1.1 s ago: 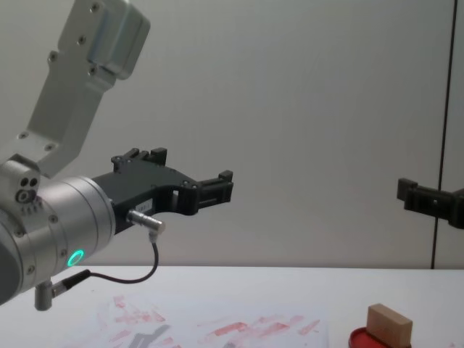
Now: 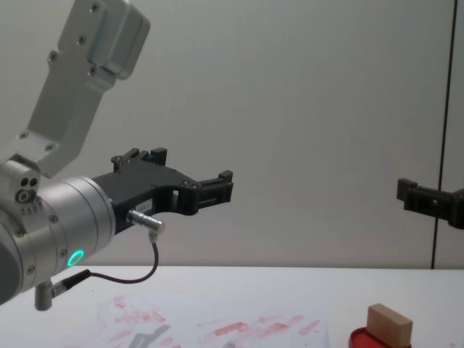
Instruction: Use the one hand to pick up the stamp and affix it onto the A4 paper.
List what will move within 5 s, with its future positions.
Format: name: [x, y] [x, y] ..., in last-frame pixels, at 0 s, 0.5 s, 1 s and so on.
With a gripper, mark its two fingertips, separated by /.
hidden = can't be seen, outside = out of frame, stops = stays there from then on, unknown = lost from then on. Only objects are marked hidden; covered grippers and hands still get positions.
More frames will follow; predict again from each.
wooden block stamp: [389, 327] [389, 327] [389, 327] [389, 327] [389, 327] [389, 327] [389, 327] [381, 326] [367, 291] [307, 233] [279, 282]
robot's right gripper: [398, 189]/[462, 178] [413, 203]/outside [434, 246]/outside [410, 299]/outside [379, 320]/[433, 294] [351, 328]/[403, 302] [349, 324]/[381, 308] [357, 319]/[369, 313] [340, 276]/[352, 271] [283, 225]/[295, 221] [256, 280]/[268, 275]

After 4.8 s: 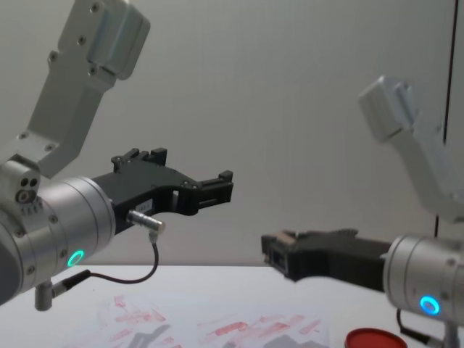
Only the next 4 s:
wooden block stamp: [285, 254] [270, 323] [268, 343] [272, 347] [271, 288] [329, 278] [387, 269] [384, 291] [384, 328]
robot's right gripper: [262, 249]/[275, 244] [249, 316]/[262, 310] [248, 344]/[260, 338] [252, 346]/[265, 340] [253, 270]/[267, 267] [326, 228]/[339, 227] [364, 257]/[376, 255] [360, 280]/[372, 277] [345, 292]/[368, 284]

